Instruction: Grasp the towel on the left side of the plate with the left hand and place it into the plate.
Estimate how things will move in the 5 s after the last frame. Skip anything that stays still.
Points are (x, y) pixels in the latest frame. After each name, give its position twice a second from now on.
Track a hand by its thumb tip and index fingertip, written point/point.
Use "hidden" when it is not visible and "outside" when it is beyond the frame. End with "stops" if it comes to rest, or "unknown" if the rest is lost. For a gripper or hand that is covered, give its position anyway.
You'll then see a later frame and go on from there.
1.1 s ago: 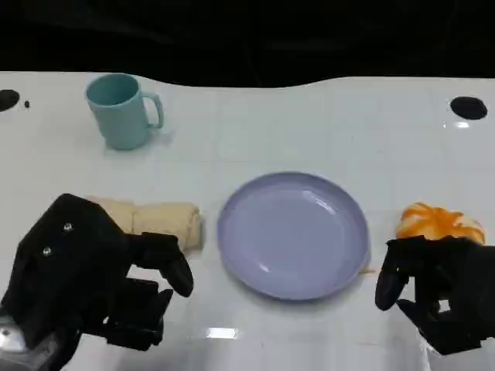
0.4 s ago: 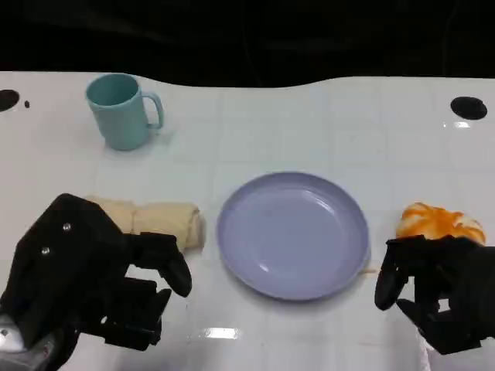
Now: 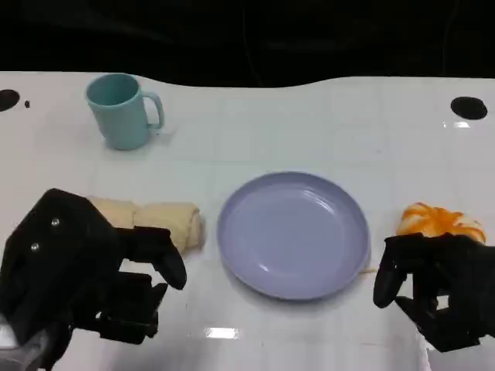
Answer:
rolled beige towel: (135, 226) (135, 226) (135, 226) (135, 226) (132, 226) (134, 220) (158, 200) (214, 188) (250, 200) (264, 221) (278, 243)
left robot hand: (165, 285)/(181, 287) (179, 276)/(197, 225) (142, 265)/(162, 173) (137, 255)/(155, 183) (139, 250)/(149, 203) (140, 241)/(151, 202) (161, 221)/(173, 180) (213, 210)/(228, 167) (250, 215)/(269, 162) (267, 224)/(291, 155) (284, 233)/(312, 149)
right robot hand: (397, 298)/(380, 305) (396, 298)/(379, 305) (395, 299)/(378, 306) (390, 301)/(374, 308) (389, 303)/(372, 310) stops

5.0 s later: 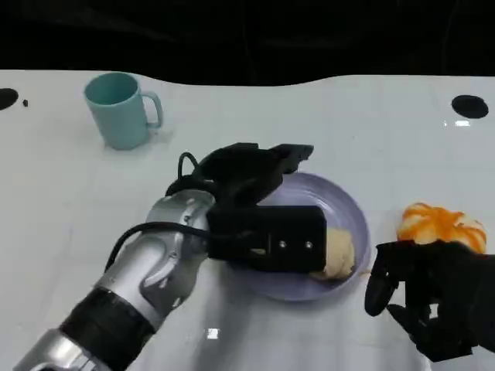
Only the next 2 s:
left robot hand: (284, 233)/(312, 149) (277, 231)/(294, 160) (242, 248)/(257, 201) (200, 269)/(216, 248) (159, 291)/(175, 296)
right robot hand: (389, 306)/(372, 314) (390, 304)/(373, 313) (392, 302)/(375, 310) (394, 300)/(377, 308) (397, 298)/(380, 305)

